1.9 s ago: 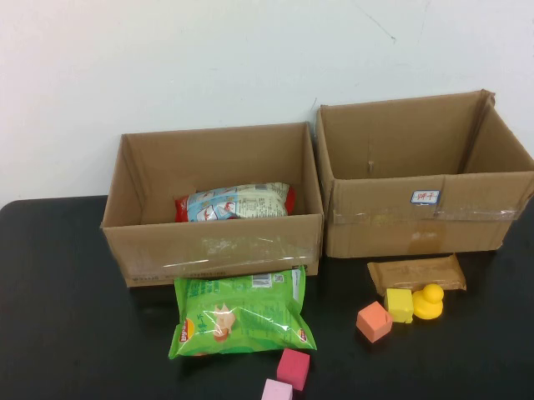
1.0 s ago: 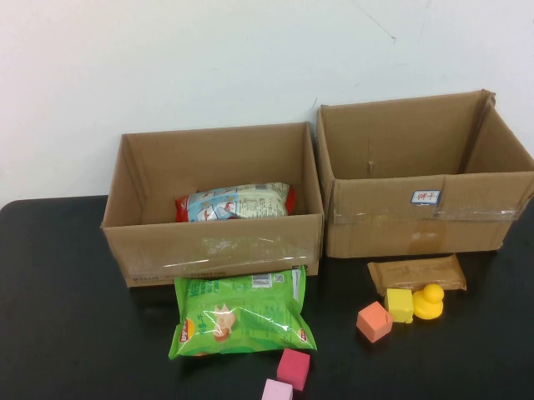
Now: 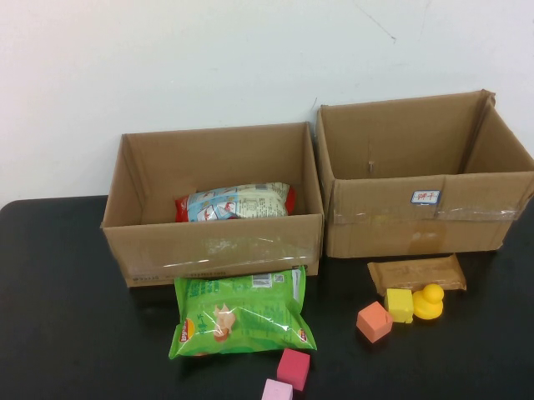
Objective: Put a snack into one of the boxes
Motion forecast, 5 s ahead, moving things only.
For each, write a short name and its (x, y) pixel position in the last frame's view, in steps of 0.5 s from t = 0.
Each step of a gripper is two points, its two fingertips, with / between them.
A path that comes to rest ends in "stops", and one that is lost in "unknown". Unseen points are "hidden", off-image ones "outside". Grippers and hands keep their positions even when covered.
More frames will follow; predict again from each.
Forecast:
green chip bag: (241, 313) (241, 313) (241, 313) (241, 313) (241, 313) (241, 313) (241, 313) (250, 313) (263, 318) (283, 323) (259, 252)
crimson cube: (293, 369) (293, 369) (293, 369) (293, 369) (293, 369) (293, 369) (293, 369) (293, 369) (294, 370) (325, 388) (325, 388)
robot's left gripper: outside outside outside (7, 374)/(7, 374) (126, 374)/(126, 374) (151, 310)/(190, 320) (173, 315)/(209, 336) (193, 328)/(222, 342) (218, 341)/(219, 342) (238, 316)/(238, 317) (213, 227)/(214, 227)

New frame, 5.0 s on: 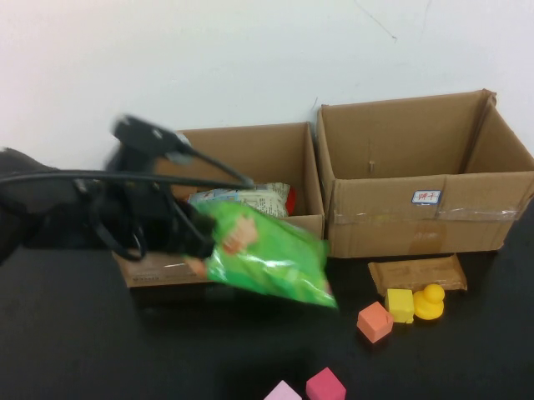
green chip bag: (259, 252) (102, 333) (101, 335) (100, 335) (104, 334) (107, 332) (140, 337) (171, 331) (199, 293) (211, 177) (198, 165)
robot's left gripper: (213, 227)/(214, 227) (161, 132)/(161, 132) (134, 248)/(134, 248) (25, 302)/(45, 303) (49, 320)/(101, 321) (72, 333)/(99, 331) (100, 352)/(107, 351) (139, 329)/(140, 329) (171, 303)/(172, 303) (187, 178)/(187, 178) (171, 133)/(177, 131)

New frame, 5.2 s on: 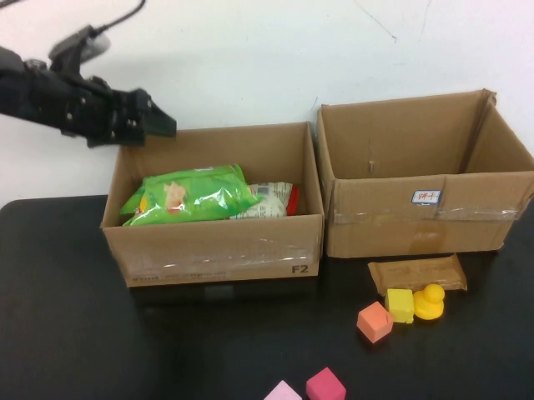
robot's left gripper: (155, 134)/(181, 125) (53, 46)/(54, 46) outside (10, 244)/(10, 244) (10, 235)/(11, 235) (14, 238)/(14, 238) (12, 232)/(12, 232) (12, 232)/(12, 232) (15, 241)/(15, 241) (17, 239)/(17, 239) (20, 239)/(20, 239)
robot's right gripper: outside outside outside (487, 287)/(517, 293) (438, 266)/(464, 261) (423, 261)/(442, 259) (423, 251)/(427, 250) (452, 279)/(452, 278) (467, 285)/(468, 285) (472, 276)/(473, 276) (458, 284)/(458, 284)

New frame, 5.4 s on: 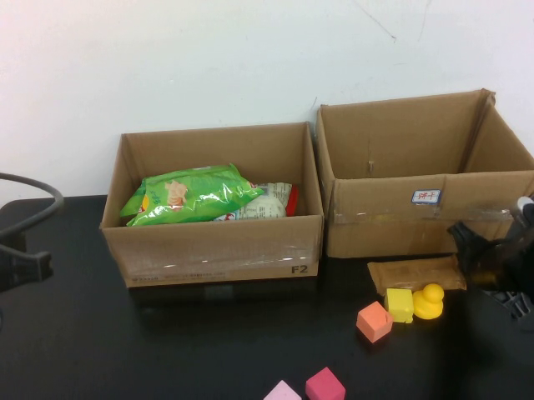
brown snack packet: (417, 275) (403, 273) (400, 291) (394, 302) (388, 310) (383, 313) stops
orange cube: (375, 322) (375, 322) (375, 325) (373, 331) (371, 336) (366, 342) (364, 344) stops
yellow cube: (399, 305) (399, 305) (402, 318) (401, 329) (399, 340) (398, 346) (401, 350) stops
yellow rubber duck: (428, 302) (428, 302) (432, 325) (432, 341) (431, 354) (432, 357) (434, 357) stops
robot's left gripper: (21, 242)/(22, 242) (25, 248)/(25, 248) (25, 248)/(25, 248) (26, 248)/(26, 248) (29, 246)/(29, 246) (29, 246)/(29, 246) stops
robot's right gripper: (468, 270)/(469, 271) (445, 273)/(445, 273) (441, 301)/(441, 301) (420, 298)/(420, 298) (385, 288)/(404, 274) (378, 326)/(395, 304) (380, 330)/(390, 303) (383, 334)/(389, 305) (380, 328)/(385, 307) (381, 310)/(382, 309) (378, 317)/(385, 303)

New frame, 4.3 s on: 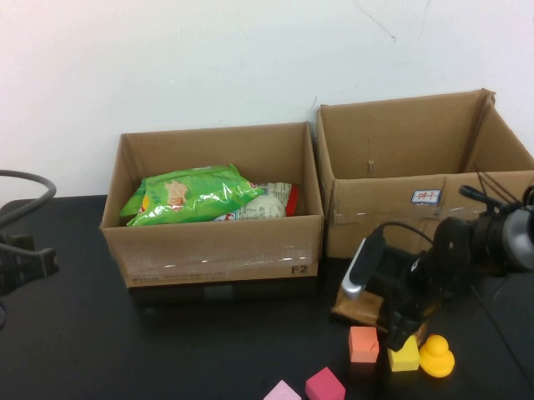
brown snack packet: (381, 312) (380, 311) (379, 313) (377, 315) (374, 274) (373, 244) (372, 229) (374, 189) (376, 144) (378, 98) hidden
yellow cube: (404, 353) (404, 353) (403, 354) (402, 355) (399, 317) (398, 319) (397, 355) (399, 364) (402, 366) (405, 369) (406, 369)
robot's left gripper: (31, 245)/(31, 245) (32, 244)/(32, 244) (32, 244)/(32, 244) (32, 244)/(32, 244) (32, 244)/(32, 244) (32, 242)/(32, 242) (32, 241)/(32, 241) (32, 242)/(32, 242) (33, 241)/(33, 241) outside outside
robot's right gripper: (380, 324)/(385, 311) (381, 304)/(381, 303) (371, 331)/(392, 299) (374, 334)/(391, 309) (371, 307)/(389, 282) (365, 250)/(388, 227) (362, 233)/(388, 212) (358, 200)/(388, 183) (374, 115)/(411, 101) (369, 103)/(403, 82) (383, 120)/(421, 110)

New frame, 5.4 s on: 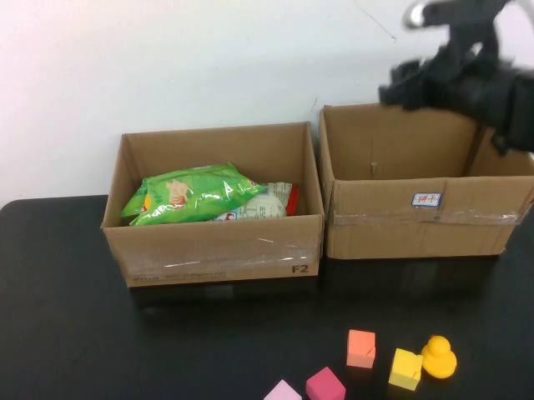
robot's right gripper: (395, 72)/(424, 65) (384, 78)/(384, 78) (494, 246)/(494, 246) outside outside outside outside outside outside stops

